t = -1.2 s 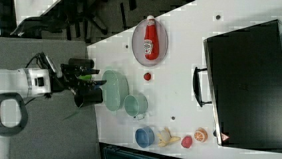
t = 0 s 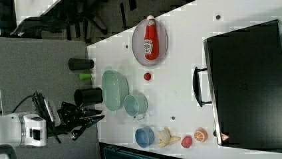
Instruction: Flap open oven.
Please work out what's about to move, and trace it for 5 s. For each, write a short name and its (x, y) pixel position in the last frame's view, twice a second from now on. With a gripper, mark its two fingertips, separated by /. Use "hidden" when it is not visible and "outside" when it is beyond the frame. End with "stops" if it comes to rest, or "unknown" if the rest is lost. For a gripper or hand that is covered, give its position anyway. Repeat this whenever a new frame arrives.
oven door with black handle: (209, 87) (209, 87) (209, 87) (209, 87) (209, 87) (209, 87) (206, 86) (203, 86) (200, 86) stops
black robot gripper: (102, 112)/(105, 116) (127, 104)/(130, 108) (152, 97)/(156, 100) (176, 94)/(180, 96) (199, 94)/(204, 94) (201, 91)/(207, 91) (198, 90)/(203, 89) (193, 88)/(196, 88) (189, 88)/(192, 87) (189, 89)/(192, 88) (189, 90)/(191, 89)

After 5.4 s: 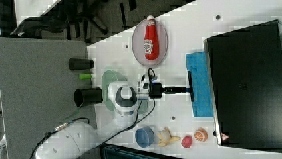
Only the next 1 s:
black robot gripper: (189, 90)/(191, 90) (154, 93)/(156, 95) (119, 96)/(121, 99)

